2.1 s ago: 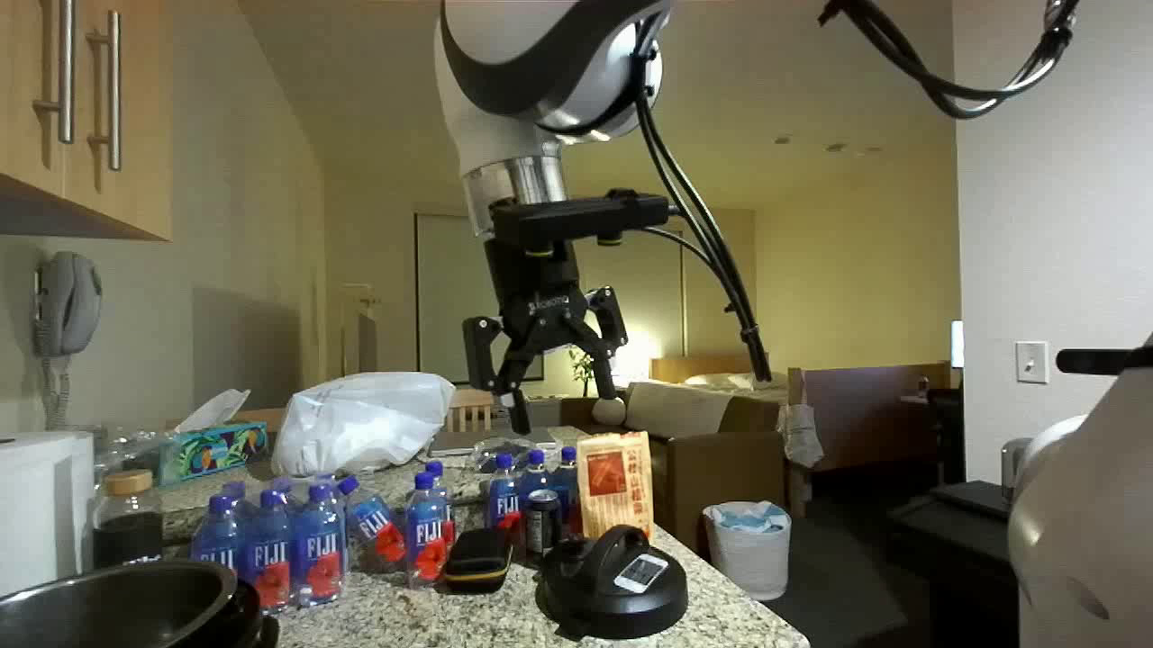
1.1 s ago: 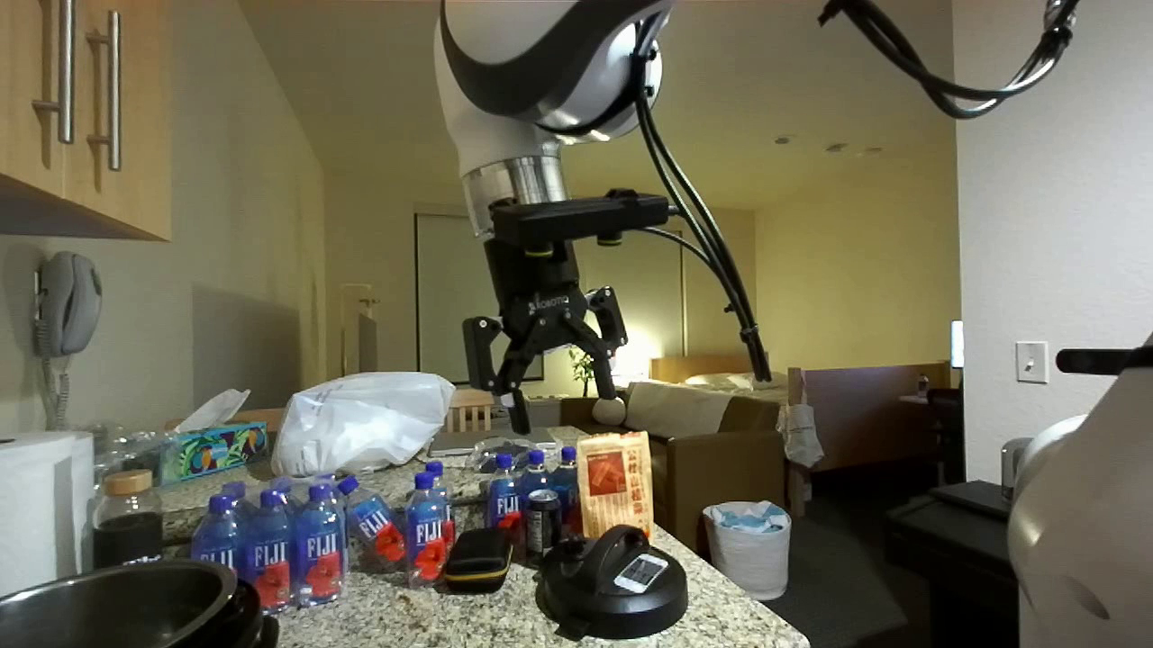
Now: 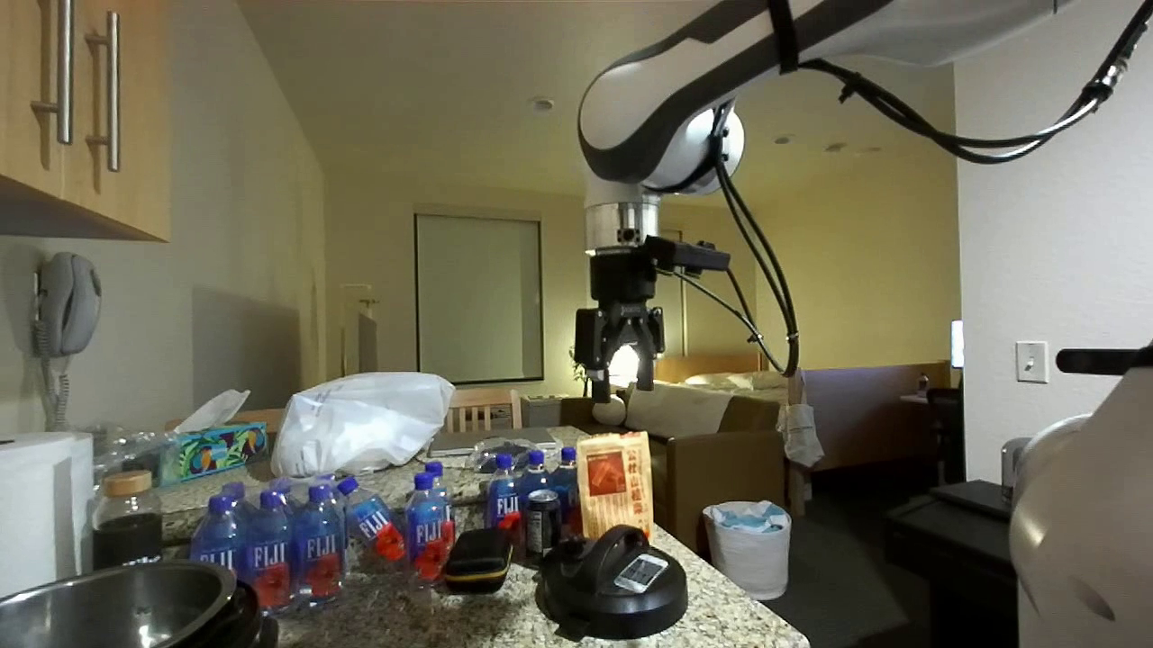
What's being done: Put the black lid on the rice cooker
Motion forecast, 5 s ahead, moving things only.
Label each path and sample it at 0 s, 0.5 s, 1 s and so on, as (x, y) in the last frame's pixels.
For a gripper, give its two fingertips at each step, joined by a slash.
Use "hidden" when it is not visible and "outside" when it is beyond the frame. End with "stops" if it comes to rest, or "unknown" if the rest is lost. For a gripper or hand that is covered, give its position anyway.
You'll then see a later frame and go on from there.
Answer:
gripper: (644, 390)/(603, 403) (646, 417)/(601, 421) (644, 421)/(597, 424) (603, 497)/(554, 494) (570, 467)/(524, 458) (570, 460)/(524, 449) (572, 460)/(525, 450) (575, 460)/(528, 451) (595, 466)/(549, 458) (608, 485)/(561, 477) (608, 484)/(561, 476)

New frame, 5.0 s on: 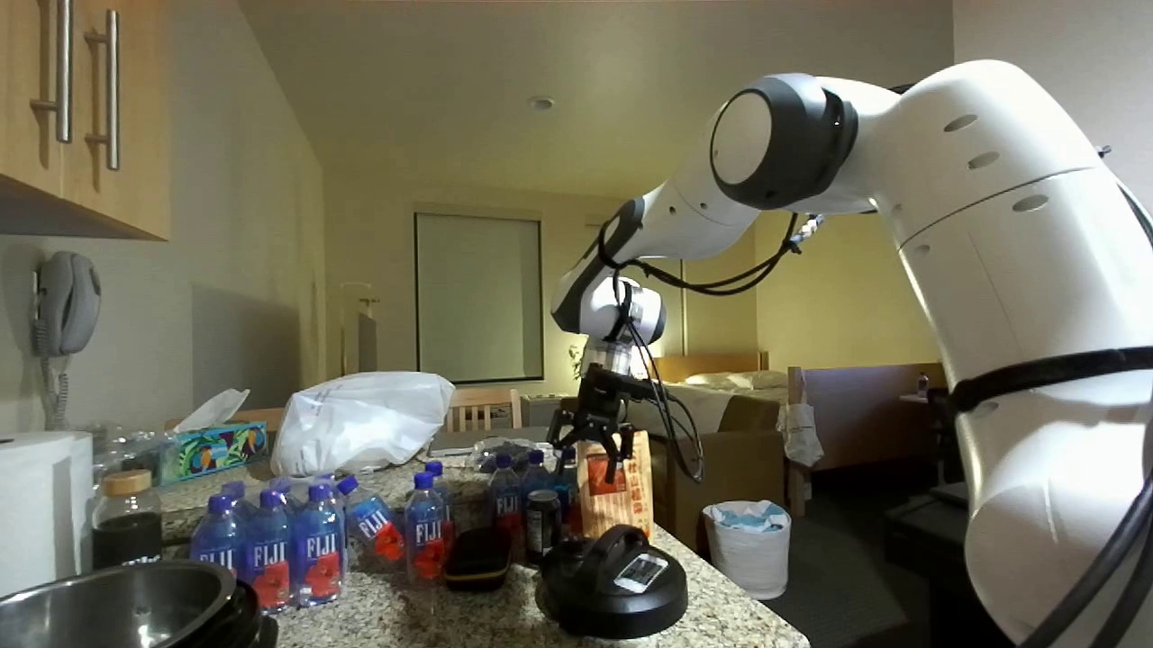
gripper: (608, 484)/(561, 476) (619, 483)/(572, 478) (644, 508)/(596, 509) (619, 526)/(569, 518) (630, 532)/(579, 513) (628, 537)/(579, 512) (628, 538)/(578, 513) (622, 550)/(577, 519) (610, 569)/(577, 543) (598, 560)/(587, 551) (591, 553)/(590, 553)

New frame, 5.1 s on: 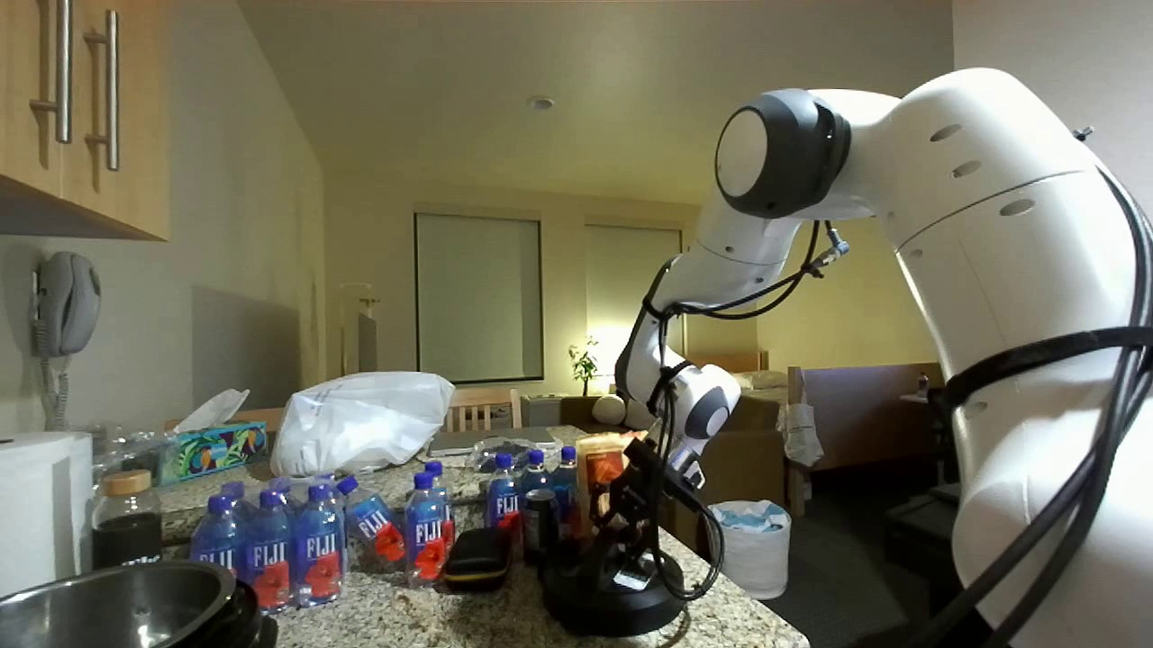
black rice cooker lid: (611, 585) (611, 587) (612, 589) (612, 584) (612, 565) (611, 545) (609, 529) (608, 521) (602, 520) (583, 514) (561, 516)
gripper: (591, 553)/(590, 553) (594, 556)/(593, 555) (596, 559)/(595, 559) (594, 548)/(593, 548) (596, 527)/(595, 526) (592, 517)/(591, 516) (580, 493)/(580, 492) (582, 489)/(582, 489) (582, 497)/(582, 497) (552, 467)/(552, 467) (507, 451)/(507, 451)

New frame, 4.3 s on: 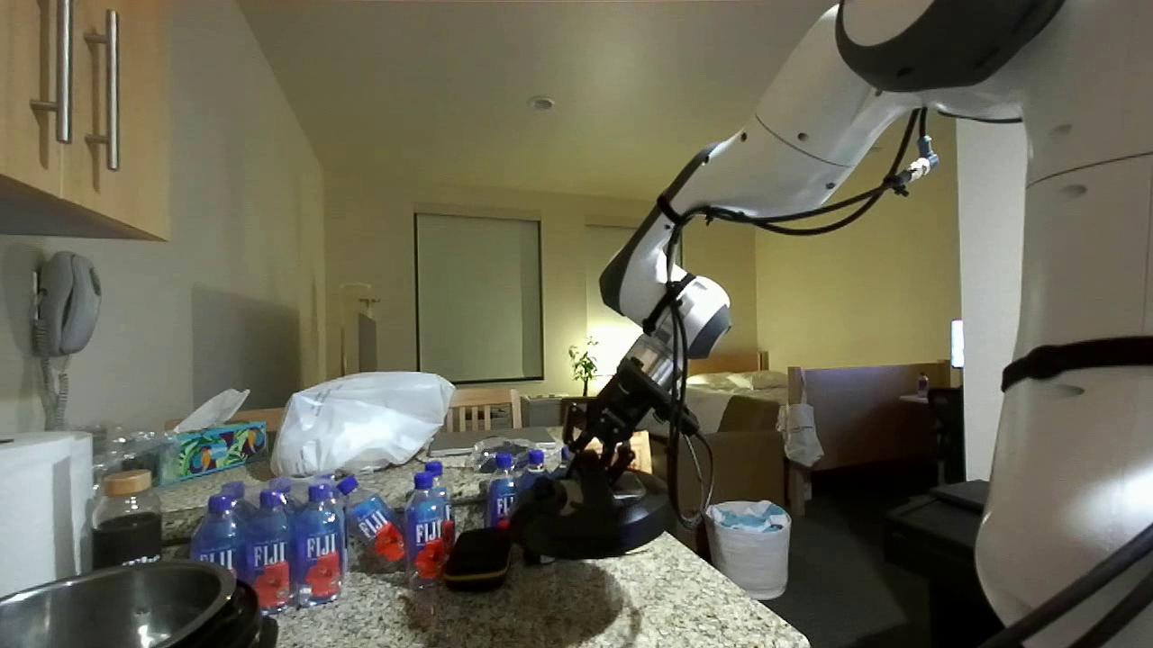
black rice cooker lid: (591, 513) (568, 516) (546, 518) (520, 513) (483, 480) (406, 468) (363, 477) (330, 490) (285, 503) (173, 510) (113, 572)
gripper: (565, 479)/(565, 479) (524, 456)/(524, 456) (499, 462)/(499, 462) (501, 479)/(501, 479) (462, 442)/(462, 442) (390, 419)/(390, 419) (333, 449)/(333, 449) (327, 477)/(327, 477) (267, 450)/(267, 450) (154, 443)/(154, 443) (12, 525)/(12, 525)

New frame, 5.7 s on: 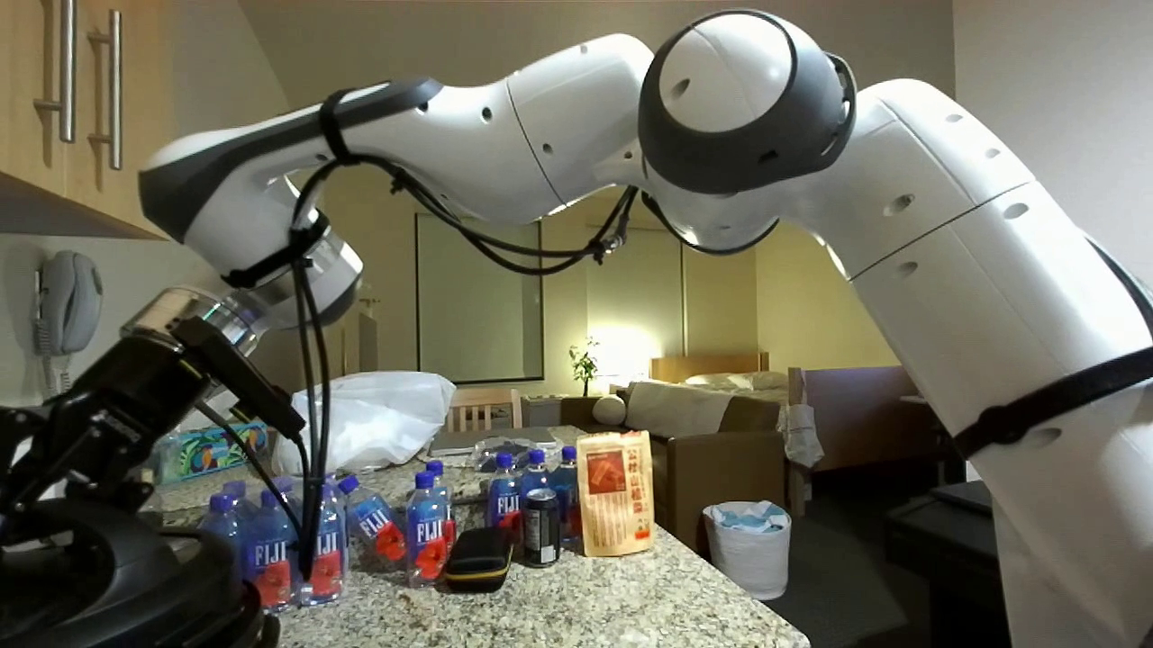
black rice cooker lid: (79, 601) (88, 594) (97, 588) (104, 587) (102, 590) stops
gripper: outside outside (23, 552)/(23, 552) (38, 561)/(38, 561) (41, 564)/(41, 564) (41, 565)/(41, 565) (38, 573)/(38, 573) (15, 587)/(15, 587) (16, 586)/(16, 586) (58, 563)/(3, 567) (106, 521)/outside

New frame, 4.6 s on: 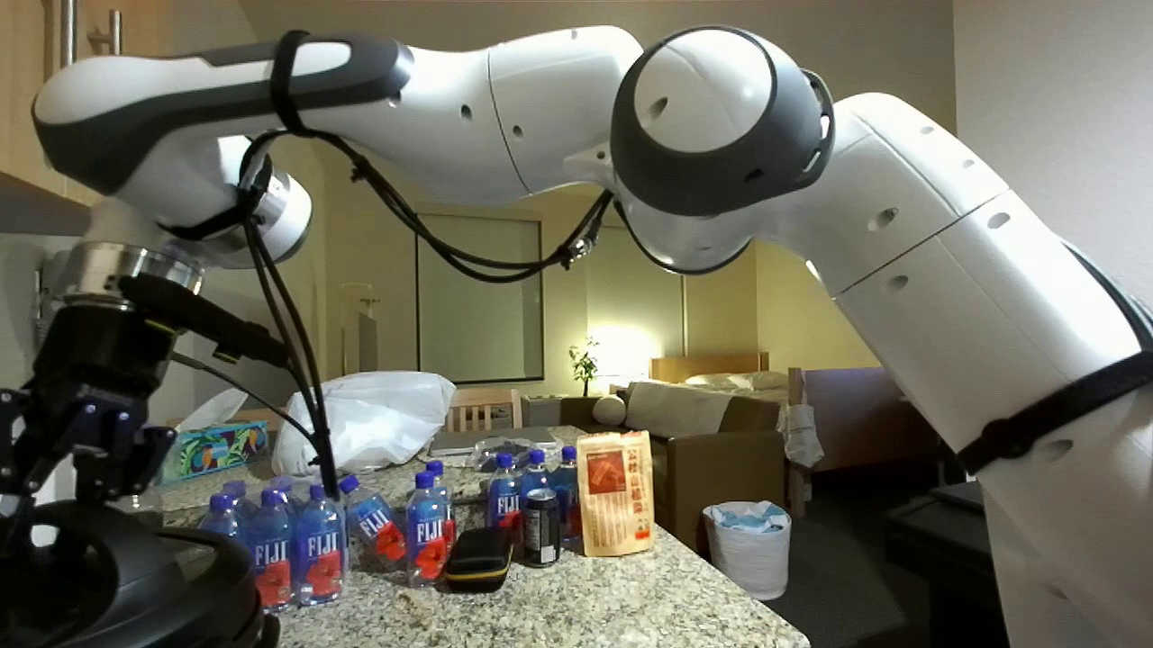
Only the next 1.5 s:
gripper: (69, 554)/outside (118, 509)/outside (223, 416)/(122, 414) (357, 388)/(282, 401)

